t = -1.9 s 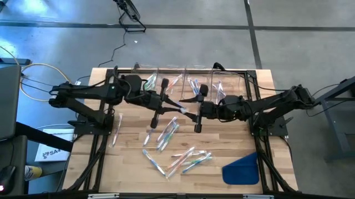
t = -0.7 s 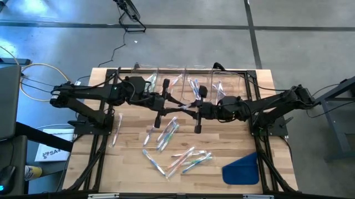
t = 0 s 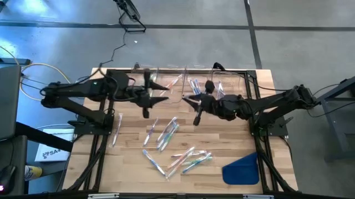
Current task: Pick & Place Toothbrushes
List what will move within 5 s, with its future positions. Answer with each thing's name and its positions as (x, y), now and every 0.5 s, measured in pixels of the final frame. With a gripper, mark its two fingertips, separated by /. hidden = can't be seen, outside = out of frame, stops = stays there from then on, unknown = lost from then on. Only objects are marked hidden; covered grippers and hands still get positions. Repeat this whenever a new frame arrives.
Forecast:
wrapped blue toothbrush: (187, 99) (194, 79) (197, 85) (197, 88) (197, 90) stops
robot's left gripper: (170, 89)/(170, 97) (156, 93)/(155, 100) (160, 95)/(159, 102) (161, 96)/(160, 103) (161, 96)/(160, 103) (160, 96)/(159, 103) (163, 95)/(162, 101) (152, 93)/(152, 99) (138, 91)/(140, 98) (139, 95)/(140, 101) (139, 95)/(140, 101)
robot's right gripper: (183, 97)/(183, 96) (191, 79)/(191, 79) (196, 81)/(197, 81) (198, 84)/(199, 84) (199, 88)/(200, 87) (198, 87)/(203, 84) (194, 77)/(198, 74) (190, 81)/(194, 77) (194, 86)/(197, 83) (200, 99)/(202, 96) (201, 99)/(203, 96)

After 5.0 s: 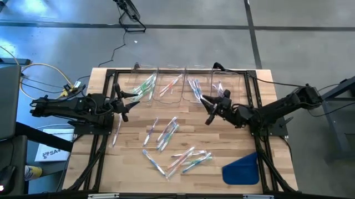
robot's left gripper: (139, 95)/(140, 101) (135, 99)/(136, 104) (139, 104)/(140, 110) (141, 109)/(142, 114) (137, 120)/(137, 121) (123, 123)/(123, 123) (121, 121)/(121, 121) (128, 123)/(128, 123) (132, 125)/(132, 125) stops
robot's right gripper: (201, 99)/(203, 96) (201, 96)/(203, 94) (202, 88)/(205, 86) (200, 91)/(202, 88) stops

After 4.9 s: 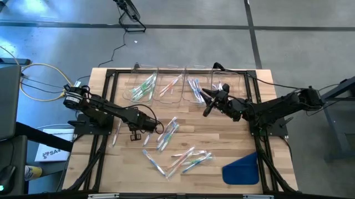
robot's left gripper: (134, 125)/(135, 125) (132, 126)/(132, 126) (123, 125)/(123, 126) (120, 120)/(120, 120) (122, 123)/(122, 123) (119, 122)/(119, 123) (117, 122)/(117, 122) (123, 123)/(123, 124) (122, 127)/(122, 127) (118, 136)/(118, 136) (113, 141)/(113, 141)

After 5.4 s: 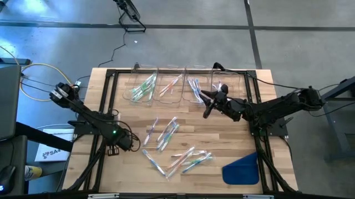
wrapped purple toothbrush: (117, 130) (118, 129) (136, 129) (141, 128) stops
robot's left gripper: (111, 141)/(111, 141) (111, 141)/(111, 141) (138, 138)/(138, 138) (142, 130)/(142, 130) (139, 129)/(139, 129) (153, 130)/(153, 131) (154, 129)/(154, 130) stops

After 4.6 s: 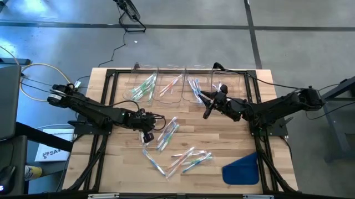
robot's left gripper: (155, 127)/(155, 127) (154, 127)/(155, 127) (157, 127)/(157, 127) (162, 126)/(162, 126) (162, 127)/(162, 127) (151, 134)/(151, 134) (136, 127)/(136, 127) (134, 123)/(137, 126) (137, 125)/(141, 129) (137, 130)/(142, 135) (138, 131)/(140, 134)

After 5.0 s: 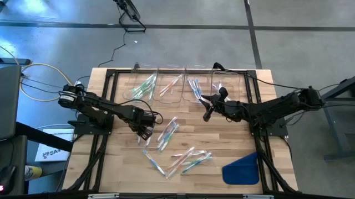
wrapped purple toothbrush: (142, 129) (142, 130) (148, 126) (158, 106) (166, 101) (174, 100) (180, 100) (185, 102) (192, 105) (195, 107) (195, 107)
robot's left gripper: (138, 131)/(140, 134) (139, 133)/(139, 134) (145, 128)/(145, 128) (162, 103)/(162, 103) (173, 92)/(173, 92) (179, 98)/(179, 99) (184, 102)/(184, 102) (186, 102)/(186, 102) (194, 107)/(194, 107) (197, 108)/(197, 108) (197, 108)/(197, 108)
robot's right gripper: (199, 99)/(201, 96) (199, 99)/(201, 96) (199, 98)/(201, 96) (199, 97)/(201, 94) (197, 97)/(199, 94) (197, 96)/(199, 93) (194, 102)/(195, 99) (194, 107)/(196, 97) (194, 108)/(195, 99) (194, 109)/(195, 100) (195, 106)/(195, 105)

